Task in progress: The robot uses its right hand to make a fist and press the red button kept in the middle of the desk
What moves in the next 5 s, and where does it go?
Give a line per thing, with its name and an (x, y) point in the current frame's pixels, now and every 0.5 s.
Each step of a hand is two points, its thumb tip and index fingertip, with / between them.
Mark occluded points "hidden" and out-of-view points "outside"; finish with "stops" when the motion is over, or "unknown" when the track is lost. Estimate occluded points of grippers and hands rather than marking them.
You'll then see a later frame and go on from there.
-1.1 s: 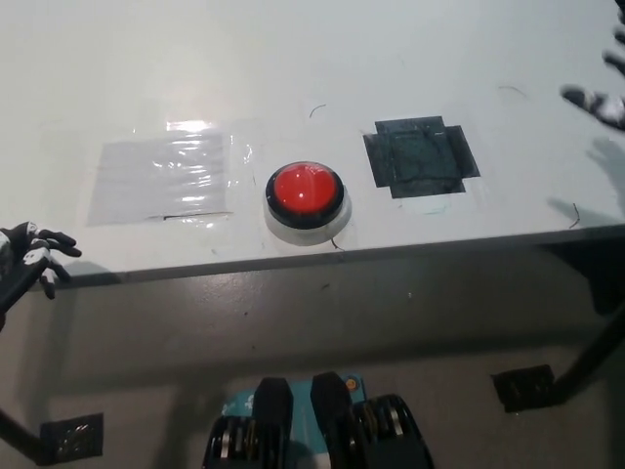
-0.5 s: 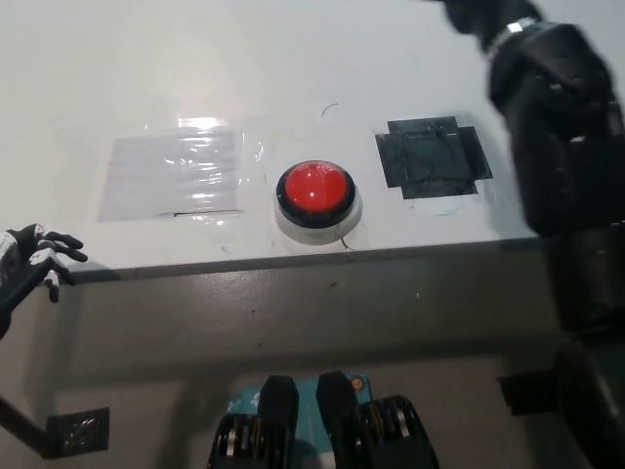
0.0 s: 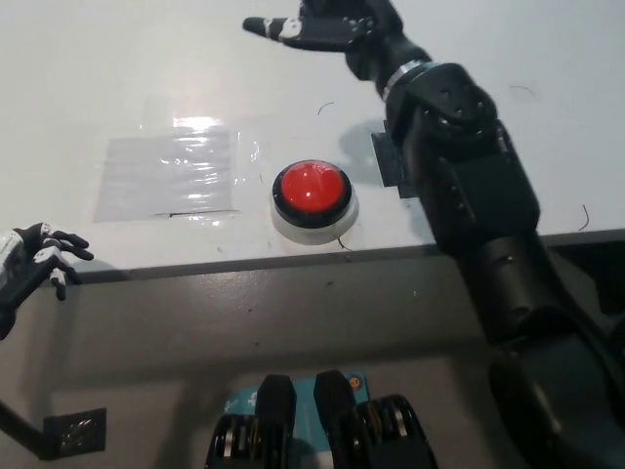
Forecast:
left hand: (79, 281)/(92, 257) (82, 275)/(94, 251) (83, 269)/(96, 244) (82, 263)/(95, 239) (84, 261)/(97, 236) (84, 268)/(97, 242) (83, 277)/(95, 253) (78, 283)/(91, 260) (76, 285)/(88, 260) (72, 283)/(83, 258) (67, 283)/(78, 258)
right hand: (244, 24)/(305, 12) (236, 84)/(298, 69) (254, 158)/(311, 145) (265, 173)/(322, 159) (266, 174)/(324, 162) (262, 164)/(319, 154) (310, 52)/(371, 39) (434, 38)/(463, 19) (549, 126)/(565, 94) (585, 188)/(599, 162) (586, 202)/(600, 180)

